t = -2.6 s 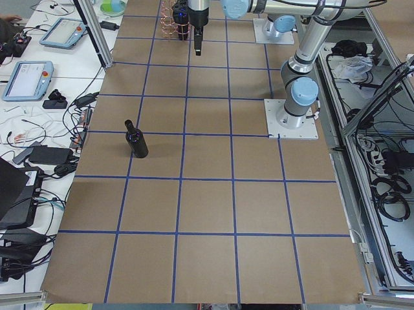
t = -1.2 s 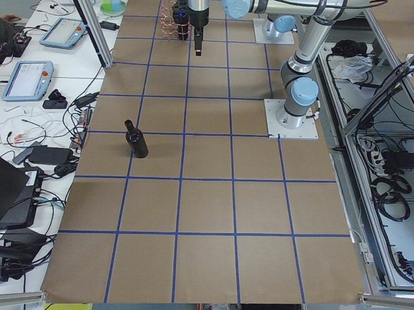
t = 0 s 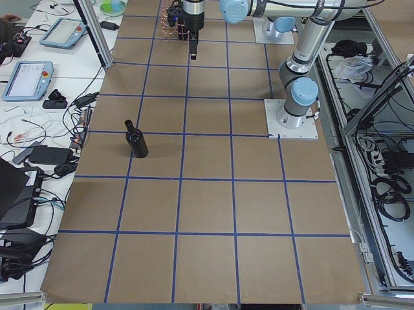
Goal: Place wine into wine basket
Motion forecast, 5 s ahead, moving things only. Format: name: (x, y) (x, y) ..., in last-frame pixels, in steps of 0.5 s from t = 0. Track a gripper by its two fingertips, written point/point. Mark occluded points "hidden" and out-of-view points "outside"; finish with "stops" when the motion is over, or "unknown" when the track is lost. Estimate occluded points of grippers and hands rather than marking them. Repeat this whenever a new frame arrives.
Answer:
robot's left gripper: (193, 60)/(193, 47) (176, 74)/(177, 59) (159, 95)/(161, 78) (144, 114)/(148, 97) (135, 127)/(140, 109) (130, 133)/(135, 115) (128, 134)/(133, 117) (127, 136)/(132, 118) (127, 136)/(131, 120) (127, 136)/(131, 122) (128, 133)/(130, 127)

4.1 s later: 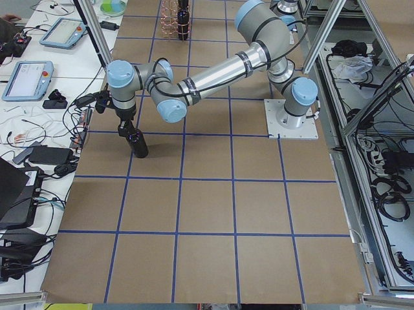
dark wine bottle: (137, 141) (137, 138) (138, 136) (141, 121) (150, 98) (162, 81) (175, 63) (183, 63) (190, 64) (191, 66) (191, 67)
robot's left gripper: (127, 136)/(131, 120) (127, 135)/(131, 124) (128, 133)/(130, 126) (132, 112)/(134, 106) (142, 85)/(143, 80) (156, 64)/(156, 59) (170, 51)/(170, 46) (181, 51)/(181, 46) (185, 53)/(185, 48) (186, 56)/(186, 52) (185, 57)/(186, 52)

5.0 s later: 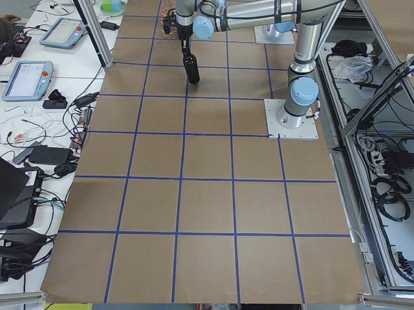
robot's left gripper: (185, 57)/(186, 52) (185, 57)/(185, 52) (184, 57)/(185, 53) (185, 57)/(185, 52) (186, 57)/(186, 51) (186, 54)/(187, 42) (179, 43)/(179, 29) (175, 51)/(173, 37) (175, 65)/(172, 49) (183, 67)/(180, 51) (189, 71)/(186, 55)
robot's right gripper: outside outside outside outside outside outside outside outside outside (188, 19)/(190, 10) (190, 36)/(193, 26)

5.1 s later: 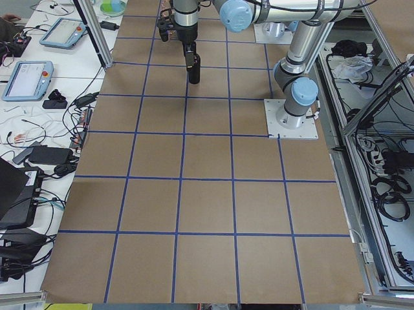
robot's left gripper: (190, 71)/(187, 56) (191, 72)/(188, 57) (193, 74)/(190, 59) (194, 73)/(191, 58) (194, 73)/(191, 58) (194, 73)/(190, 58) (193, 73)/(190, 58) (193, 73)/(190, 58) (194, 67)/(191, 52) (197, 51)/(195, 38) (199, 49)/(197, 36)
robot's right gripper: (191, 39)/(194, 29) (190, 53)/(193, 42) (190, 54)/(192, 44) (192, 55)/(193, 48) (191, 54)/(192, 48) (191, 53)/(192, 49) (188, 31)/(189, 28) outside outside outside outside

